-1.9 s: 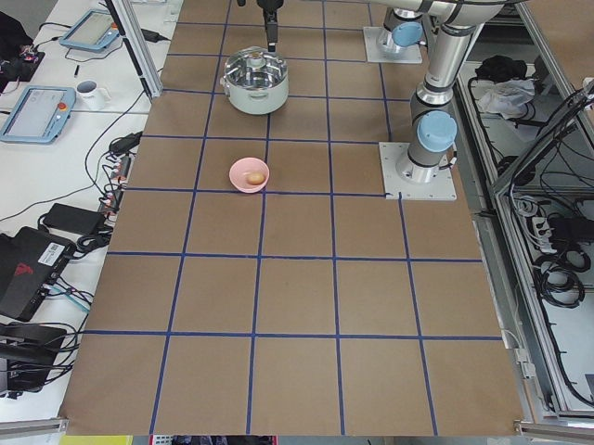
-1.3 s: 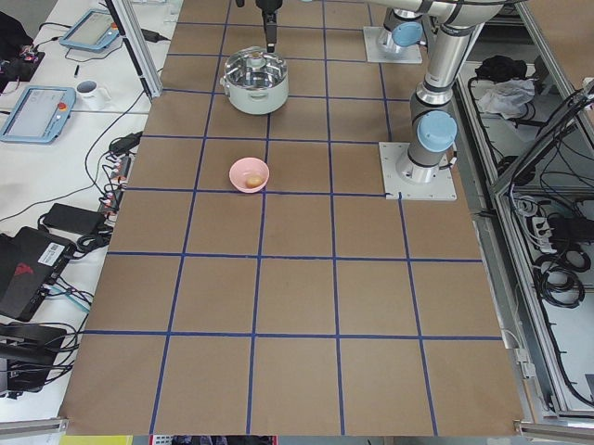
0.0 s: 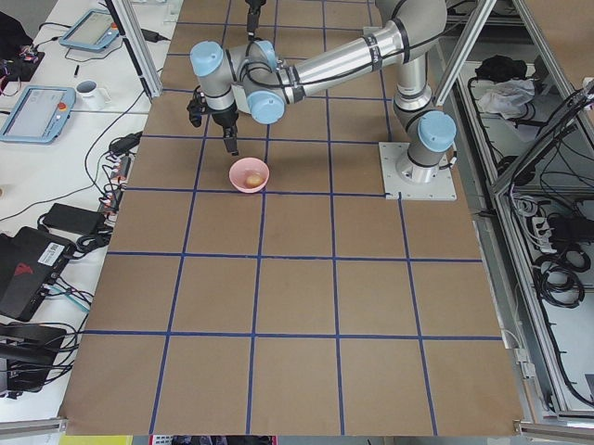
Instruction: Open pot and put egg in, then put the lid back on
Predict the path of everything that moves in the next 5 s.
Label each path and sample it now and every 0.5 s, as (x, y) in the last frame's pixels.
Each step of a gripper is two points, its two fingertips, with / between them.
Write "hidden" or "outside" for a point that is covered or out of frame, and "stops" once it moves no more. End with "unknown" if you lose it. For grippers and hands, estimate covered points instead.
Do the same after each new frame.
brown egg: (253, 180) (253, 180) (253, 180) (254, 179) (255, 179) (255, 179) (255, 179) (256, 179) (257, 178) (256, 172) (252, 160)
glass pot lid: (255, 68) (255, 68) (255, 68) (256, 64) (258, 54) (260, 31) (262, 7) (263, 0) stops
robot's left gripper: (236, 154)/(235, 134) (238, 174)/(236, 154) (242, 179)/(240, 159) (249, 180)/(249, 160) (252, 182)/(253, 162) (253, 183)/(254, 163) (253, 184)/(254, 164) (254, 186)/(255, 166) (254, 185)/(256, 169) (255, 183)/(257, 173) (249, 172)/(250, 162)
robot's right gripper: (252, 42)/(256, 30) (253, 61)/(257, 49) (254, 65)/(258, 54) (256, 65)/(258, 59) (258, 50)/(259, 43) (261, 12)/(262, 6) outside stops

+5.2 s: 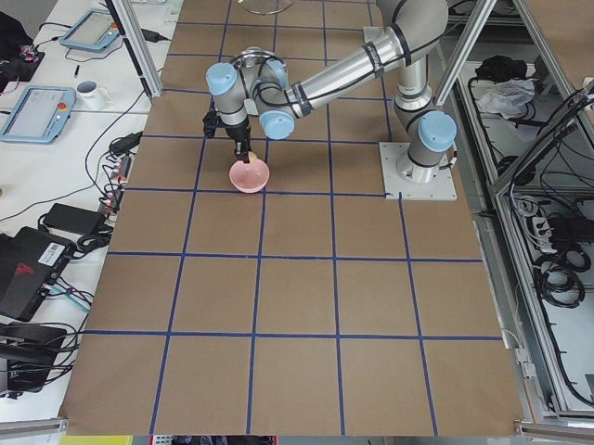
brown egg: (251, 157) (248, 102) (248, 76) (250, 80) (253, 83) stops
glass pot lid: (265, 1) (267, 1) (268, 1) (268, 1) (269, 1) (269, 1) (269, 1) hidden (265, 3) (261, 21) (259, 37)
robot's left gripper: (247, 162)/(248, 152) (247, 105)/(248, 96) (248, 71)/(248, 62) (252, 79)/(253, 71) (255, 85)/(255, 77) (254, 86)/(255, 76) (254, 87)/(255, 70) (261, 74)/(261, 57) (284, 53)/(283, 36) (300, 50)/(298, 33) (290, 60)/(290, 41)
robot's right gripper: outside outside outside outside outside outside outside outside outside (262, 15)/(264, 9) (259, 39)/(262, 32)

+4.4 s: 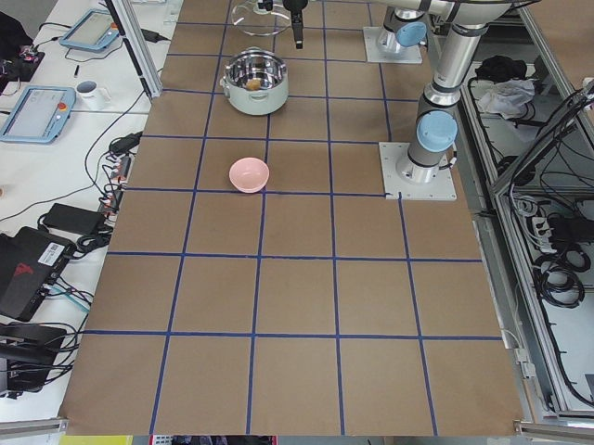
glass pot lid: (261, 18) (259, 34) (257, 51) (256, 65) stops
robot's left gripper: (299, 49)/(298, 32) (292, 58)/(292, 39) (285, 64)/(287, 45) (277, 66)/(282, 49) (267, 64)/(273, 47) (267, 61)/(270, 43) stops
robot's right gripper: (262, 10)/(264, 4) (260, 34)/(262, 28) (257, 51)/(260, 45) (256, 59)/(259, 53) (256, 62)/(259, 56) (257, 63)/(259, 57) (257, 64)/(259, 58) (257, 64)/(259, 58) (255, 64)/(257, 58) (256, 64)/(257, 57) (256, 56)/(259, 44)

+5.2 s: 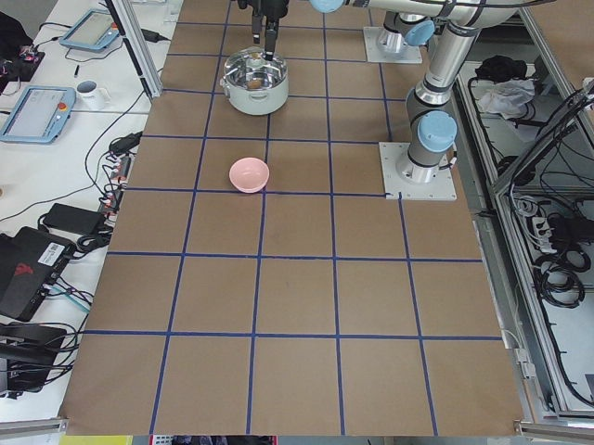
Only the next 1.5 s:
robot's right gripper: (257, 47)/(260, 35) (265, 11)/outside outside outside

